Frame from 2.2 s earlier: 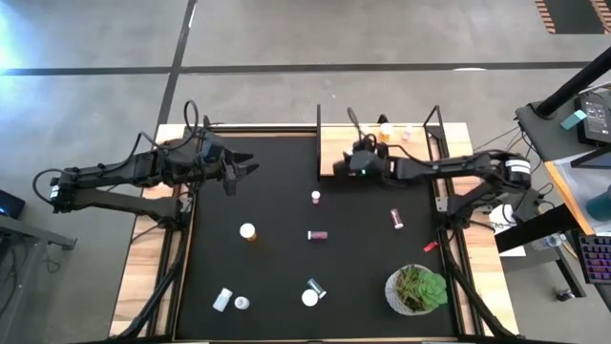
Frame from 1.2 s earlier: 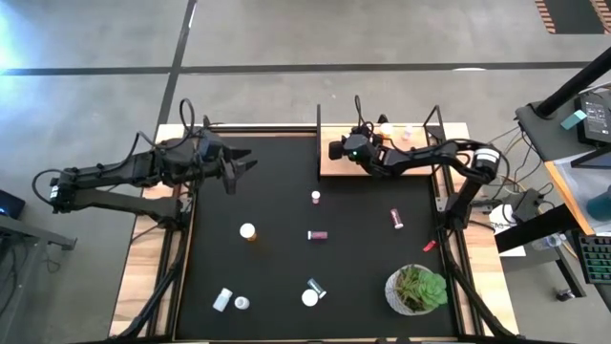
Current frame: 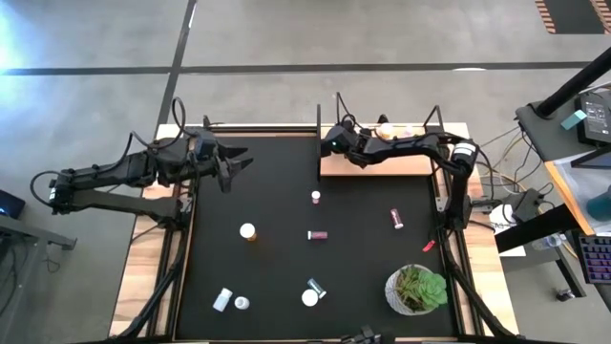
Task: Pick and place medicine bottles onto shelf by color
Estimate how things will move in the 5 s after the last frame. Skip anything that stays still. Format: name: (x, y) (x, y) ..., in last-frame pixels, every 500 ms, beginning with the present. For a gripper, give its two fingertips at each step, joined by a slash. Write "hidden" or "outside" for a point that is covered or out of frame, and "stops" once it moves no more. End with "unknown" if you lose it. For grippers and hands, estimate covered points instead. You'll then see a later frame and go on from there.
robot's left gripper: (248, 150)/(253, 159) (248, 150)/(253, 158) (248, 150)/(253, 158) (248, 150)/(253, 158) (248, 150)/(253, 158) (249, 153)/(254, 161) (257, 167)/(260, 176) stops
robot's right gripper: (335, 135)/(341, 134) (335, 135)/(341, 133) (335, 138)/(342, 136) (340, 134)/(347, 132) (346, 131)/(353, 129) (348, 171)/(354, 166) (332, 208)/(341, 197) (318, 213)/(324, 199) (311, 201)/(317, 188) stops

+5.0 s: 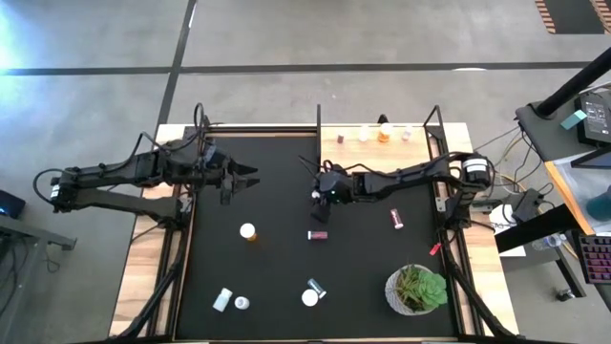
pink bottle with white cap: (315, 197) (315, 197) (319, 195) (330, 193) hidden hidden hidden hidden hidden hidden hidden
robot's right gripper: (310, 198)/(315, 186) (312, 197)/(318, 188) (314, 195)/(316, 190) (337, 188)/(341, 183) (380, 169)/(386, 167) (395, 156)/(402, 155) (405, 148)/(412, 149) (407, 145)/(414, 146) stops

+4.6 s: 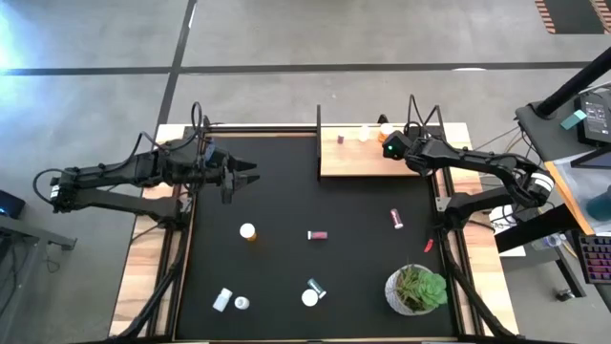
robot's left gripper: (257, 167)/(260, 176) (257, 167)/(260, 176) (257, 167)/(260, 176) (257, 167)/(260, 176) (257, 167)/(260, 176) (257, 167)/(260, 176) (257, 167)/(260, 176) (257, 171)/(260, 180) (256, 186)/(257, 194) (249, 209)/(253, 215) (253, 209)/(258, 216)
robot's right gripper: (407, 143)/(414, 144) (407, 144)/(414, 144) (404, 141)/(414, 142) (403, 141)/(414, 142) (405, 132)/(416, 133) (383, 127)/(393, 125) (369, 172)/(379, 168) (347, 212)/(354, 204) (333, 224)/(338, 215) (341, 223)/(347, 213) (349, 203)/(355, 192)

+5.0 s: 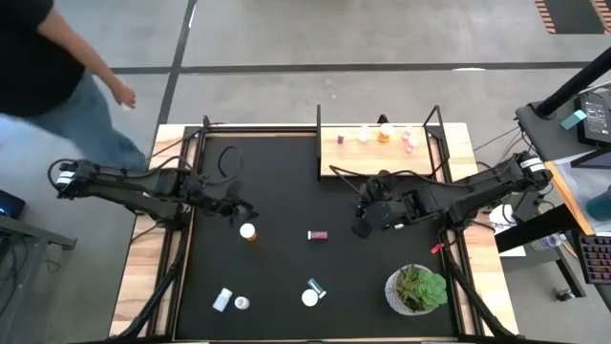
amber bottle with white cap: (248, 232) (248, 232) (248, 232) (248, 232) (248, 232) (248, 232) (248, 232) (250, 232) (264, 225) (285, 214) (311, 211)
robot's left gripper: (253, 209)/(258, 216) (246, 235)/(249, 245) (248, 240)/(250, 248) (256, 226)/(258, 235) (241, 220)/(248, 234) (240, 217)/(248, 234) (243, 221)/(251, 238) (246, 226)/(252, 237) (257, 224)/(261, 233) (285, 211)/(288, 220) (313, 206)/(315, 215)

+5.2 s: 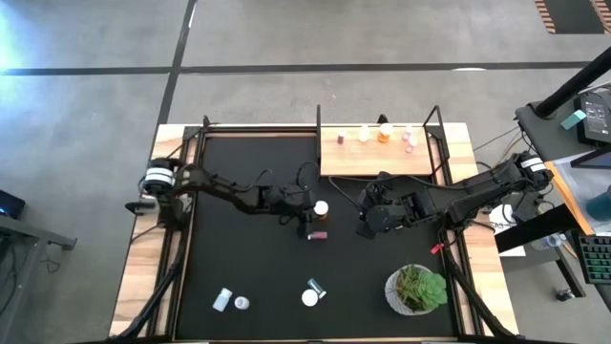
robot's left gripper: (321, 206)/(323, 215) (324, 206)/(326, 215) (324, 204)/(326, 215) (324, 198)/(327, 213) (299, 212)/(304, 228) (264, 269)/(272, 282) (245, 287)/(256, 296) (236, 296)/(250, 301) (237, 300)/(252, 306) (239, 299)/(250, 303) (239, 297)/(246, 300)

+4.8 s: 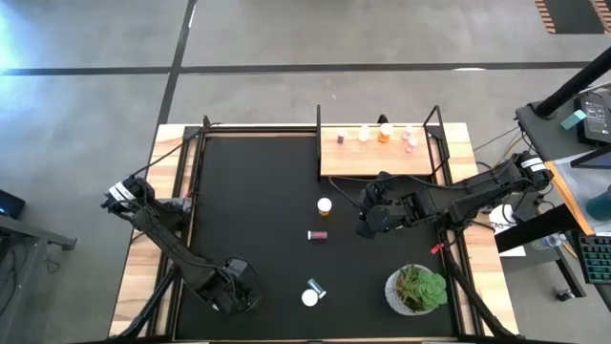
small white bottle: hidden hidden hidden (295, 217) (301, 210) (305, 209) (305, 209) (304, 209) (304, 209) hidden hidden
robot's left gripper: (238, 298)/(247, 301) (241, 295)/(249, 298) (267, 262)/(272, 267) (289, 225)/(292, 233) (302, 205)/(302, 213) (306, 203)/(306, 211) stops

